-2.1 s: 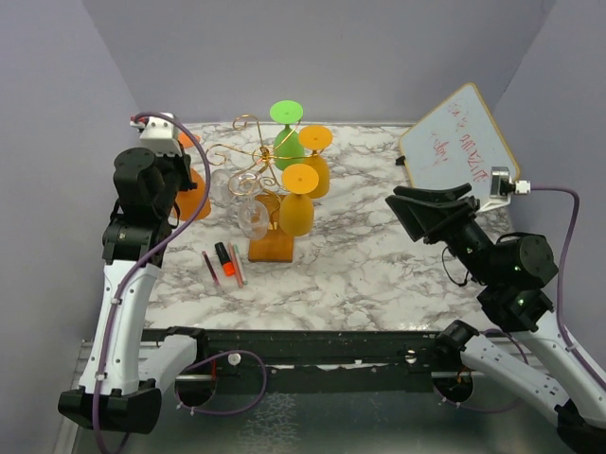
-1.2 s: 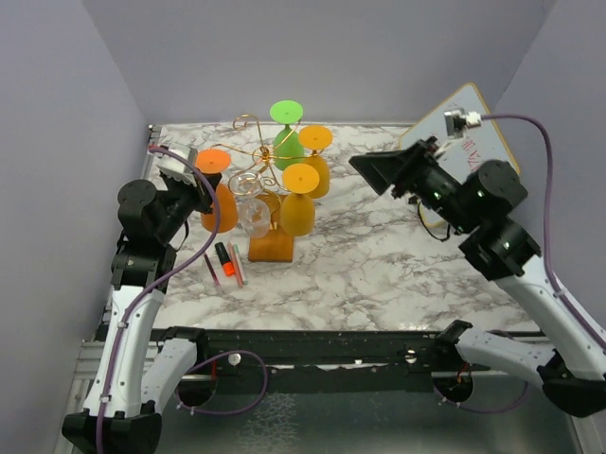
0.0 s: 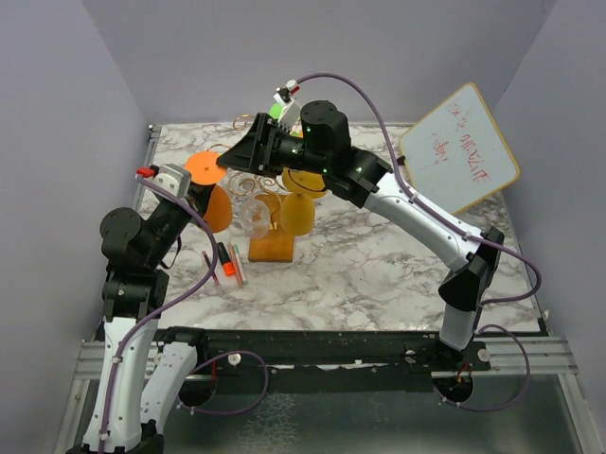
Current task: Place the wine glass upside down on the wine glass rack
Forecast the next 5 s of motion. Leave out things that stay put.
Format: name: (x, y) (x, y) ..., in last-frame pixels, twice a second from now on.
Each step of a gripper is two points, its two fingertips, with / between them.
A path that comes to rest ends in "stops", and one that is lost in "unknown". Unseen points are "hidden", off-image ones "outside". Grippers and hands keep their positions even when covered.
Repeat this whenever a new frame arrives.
orange plastic wine glass: (212, 196) (214, 187) (212, 184) (205, 181) (197, 179) (212, 187) (218, 176) (220, 167) (210, 169) (215, 178) (226, 182)
robot's left gripper: (216, 176)/(216, 176) (203, 174)/(224, 183) (196, 178)/(218, 180) (204, 170)/(204, 170) (202, 167)/(202, 167) (216, 167)/(216, 167) (228, 158)/(228, 158) (220, 143)/(220, 143) (210, 144)/(210, 144) (217, 161)/(217, 161) (217, 174)/(222, 158)
robot's right gripper: (218, 163)/(231, 167) (215, 161)/(216, 161) (214, 161)/(214, 161) (214, 160)/(214, 160) (222, 161)/(236, 170) (278, 150)/(292, 156) (327, 157)/(339, 162) (334, 161)/(346, 167) (334, 163)/(347, 170) (332, 168)/(345, 174) (336, 174)/(349, 181)

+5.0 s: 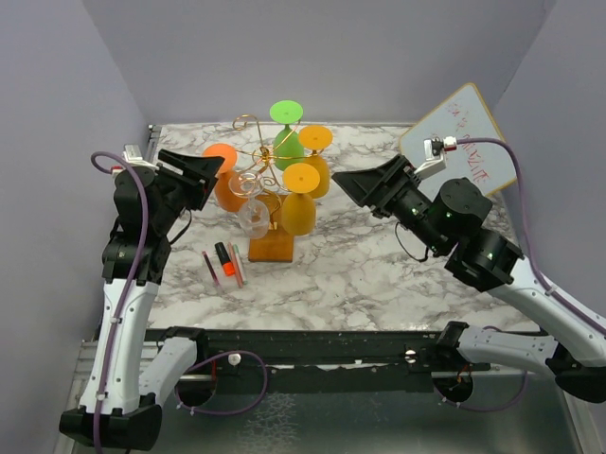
clear wine glass: (223, 189) (223, 189) (223, 189) (223, 189) hidden hidden (223, 189) (215, 187) (190, 167) (174, 118) (209, 97)
robot's left gripper: (217, 175)/(222, 158) (171, 155)/(198, 139) (164, 141)/(198, 124) (157, 157)/(182, 140) (195, 183)/(212, 171) (205, 187)/(215, 179) (212, 185)/(219, 181) (204, 188)/(204, 188) (182, 168)/(182, 168) (153, 122)/(153, 122) (180, 98)/(180, 98)
robot's right gripper: (336, 174)/(349, 181) (369, 190)/(381, 199) (380, 193)/(393, 203) (377, 192)/(390, 203) (369, 196)/(384, 207) (368, 197)/(383, 208) (371, 200)/(384, 211) (371, 203)/(384, 214) (371, 203)/(384, 214) (372, 202)/(385, 213) (369, 190)/(382, 200)

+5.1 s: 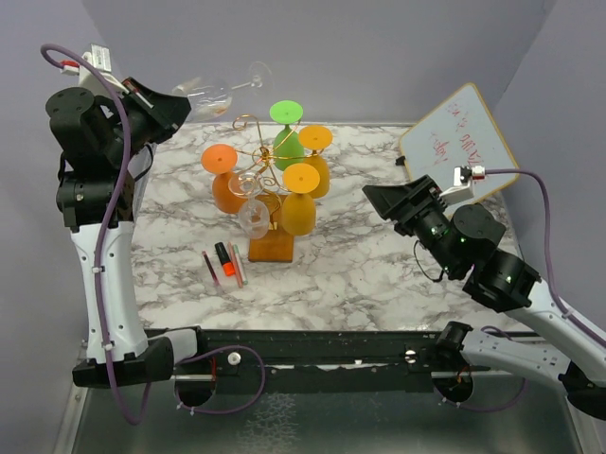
clear wine glass: (219, 94) (296, 112) (348, 133) (346, 141) (344, 140) (355, 151) (357, 182) (349, 218) (340, 234) (332, 240) (326, 243)
robot's left gripper: (192, 99)/(192, 99) (275, 119)/(275, 119) (320, 135)/(320, 135) (317, 143)/(317, 143) (316, 143)/(316, 143) (299, 150)/(310, 153) (285, 177)/(300, 201) (304, 179)/(313, 198) (311, 191)/(315, 190) (318, 206)/(320, 201) (321, 220)/(322, 217)
robot's right gripper: (367, 186)/(380, 197) (363, 164)/(370, 173) (354, 127)/(359, 142) (364, 125)/(363, 133) (358, 128)/(357, 131) (364, 135)/(364, 135) (372, 165)/(372, 165) (348, 212)/(348, 211) (335, 229)/(335, 228) (328, 237)/(328, 236) (322, 242)/(322, 241)

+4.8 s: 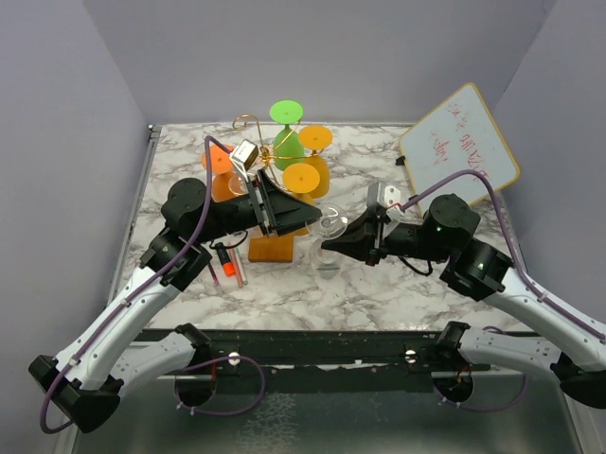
clear wine glass: (328, 243) (324, 243) (318, 247) (277, 235) (201, 214) (171, 163) (152, 134) (202, 129) (236, 136) (248, 132) (247, 129)
robot's left gripper: (321, 216)/(322, 212) (322, 222)/(322, 222) (318, 226)/(318, 226) (282, 212)/(282, 212) (202, 190)/(202, 190) (182, 137)/(182, 137) (179, 87)/(179, 87) (212, 102)/(212, 102) (238, 113)/(238, 113) (250, 115)/(250, 115) (244, 104)/(244, 104)
robot's right gripper: (323, 241)/(323, 240) (319, 244)/(320, 243) (326, 256)/(330, 231) (333, 256)/(339, 229) (338, 249)/(346, 223) (334, 244)/(344, 221) (337, 242)/(347, 221) stops

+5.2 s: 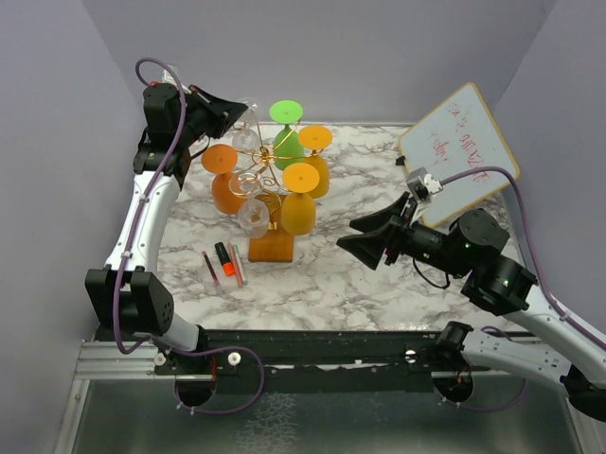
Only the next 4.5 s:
clear wine glass: (246, 128) (241, 123) (236, 126) (231, 129) (233, 134) (234, 137) stops
robot's left gripper: (244, 105)/(244, 105) (238, 99)/(238, 99) (232, 100)/(232, 100) (227, 107)/(227, 107) (229, 113)/(229, 113) (229, 119)/(229, 118) (217, 124)/(224, 116) (198, 133)/(214, 122) (157, 168)/(190, 156) (151, 223)/(189, 215)
robot's right gripper: (339, 239)/(349, 223) (338, 238)/(349, 222) (337, 238)/(348, 222) (337, 238)/(348, 222) (337, 238)/(348, 222) (339, 236)/(349, 219) (337, 236)/(348, 220) (349, 226)/(365, 215) (401, 228)/(426, 229) (466, 225)/(497, 231)

